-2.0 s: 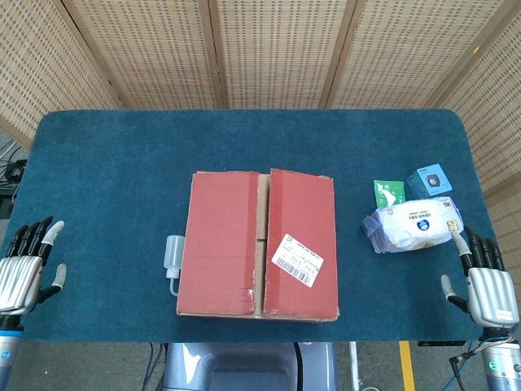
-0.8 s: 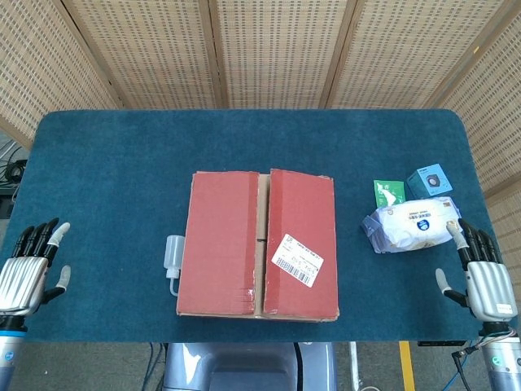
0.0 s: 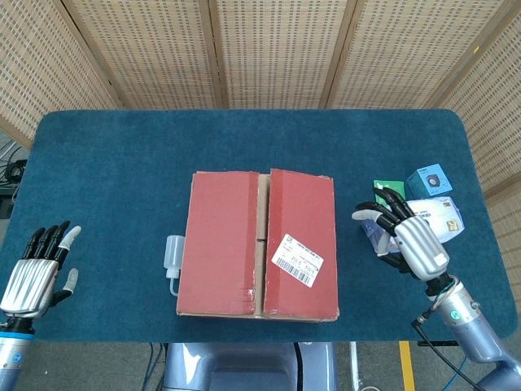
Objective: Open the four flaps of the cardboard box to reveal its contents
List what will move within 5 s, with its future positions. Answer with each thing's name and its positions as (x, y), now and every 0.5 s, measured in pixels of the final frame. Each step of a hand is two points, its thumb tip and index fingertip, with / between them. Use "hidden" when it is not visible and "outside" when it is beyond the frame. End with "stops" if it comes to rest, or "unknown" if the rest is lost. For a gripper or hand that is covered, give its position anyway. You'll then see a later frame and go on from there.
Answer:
red cardboard box: (259, 246) (259, 246) (259, 246) (259, 246) (259, 246) (259, 246) (259, 246) (260, 246) (261, 243) (264, 242) (282, 243)
right robot hand: (381, 244)/(354, 216) (323, 239)/(290, 224) (302, 246)/(269, 235) (298, 249)/(265, 240) (291, 250)/(260, 242) (282, 252)/(254, 243) (285, 250)/(257, 241) (289, 246)/(262, 237) (308, 234)/(281, 221) (350, 217)/(322, 199) (383, 213)/(354, 195)

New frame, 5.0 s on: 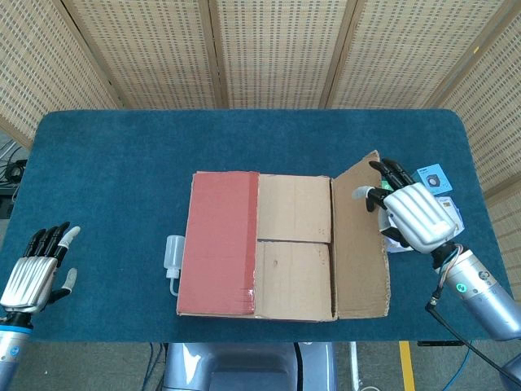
left robot hand: (74, 270)/(78, 229) (76, 268)/(81, 226) (91, 253)/(107, 214) (131, 244)/(160, 210) (186, 252)/(225, 225) (233, 264)/(278, 244) (259, 273)/(302, 259) (256, 273)/(283, 266) (250, 268)/(274, 261) (242, 265)/(265, 257) (235, 258)/(261, 252)
right robot hand: (383, 213)/(354, 195) (398, 213)/(372, 196) (412, 218)/(388, 189) (424, 229)/(411, 184) (427, 240)/(425, 193) (432, 245)/(436, 196) (437, 247)/(442, 197) (439, 247)/(446, 198) (437, 246)/(443, 197) stops

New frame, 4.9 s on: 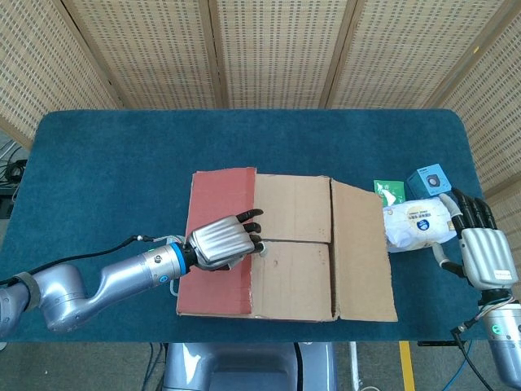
red cardboard box: (287, 247) (286, 244) (286, 243) (260, 242) (273, 248) (267, 248) stops
left robot hand: (239, 260)/(264, 254) (217, 252)/(245, 243) (177, 243)/(207, 230) (127, 231)/(155, 222) (118, 231)/(142, 201) (155, 238)/(183, 184) (189, 244)/(217, 192) (204, 244)/(232, 194) (211, 239)/(237, 188) (210, 234)/(237, 179) (200, 208)/(223, 147)
right robot hand: (435, 244)/(441, 195) (433, 243)/(440, 194) (427, 242)/(431, 192) (417, 239)/(418, 190) (416, 242)/(418, 193) (418, 243)/(419, 194) (424, 242)/(428, 193) (429, 244)/(433, 195) (433, 244)/(440, 195) stops

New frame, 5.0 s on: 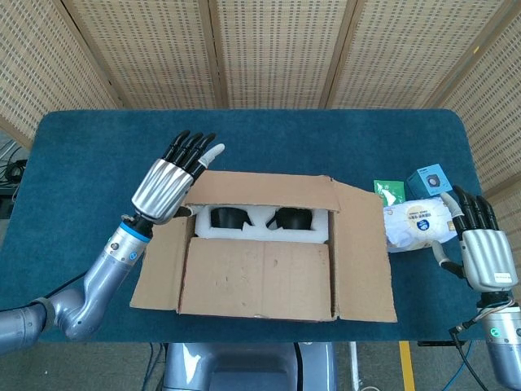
red cardboard box: (265, 247) (265, 244) (265, 231) (265, 227) (265, 235) (265, 239) stops
left robot hand: (200, 208)/(223, 147) (204, 174)/(224, 114) (207, 151)/(229, 95) (201, 153)/(225, 100) (201, 179)/(221, 136) (208, 209)/(215, 186) (216, 234)/(214, 219) (221, 246)/(219, 230) (225, 254)/(222, 236) (224, 255)/(221, 238) (219, 265)/(221, 246)
right robot hand: (435, 243)/(443, 194) (437, 244)/(445, 195) (438, 245)/(446, 196) (437, 246)/(446, 197) (435, 248)/(443, 199) (434, 249)/(442, 200) (437, 251)/(445, 202) (440, 252)/(449, 203) stops

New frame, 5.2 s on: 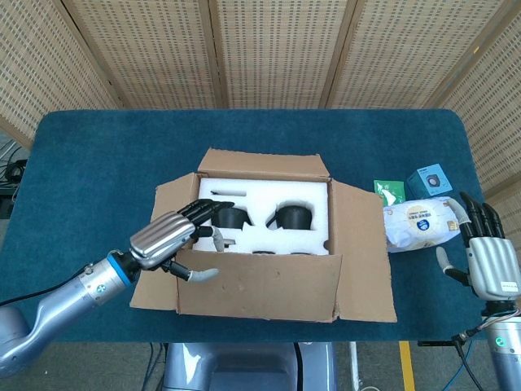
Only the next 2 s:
red cardboard box: (265, 239) (265, 239) (265, 250) (265, 265) (265, 264)
left robot hand: (217, 271)/(221, 251) (209, 318)/(218, 289) (199, 364)/(212, 332) (192, 364)/(207, 331) (161, 297)/(177, 255)

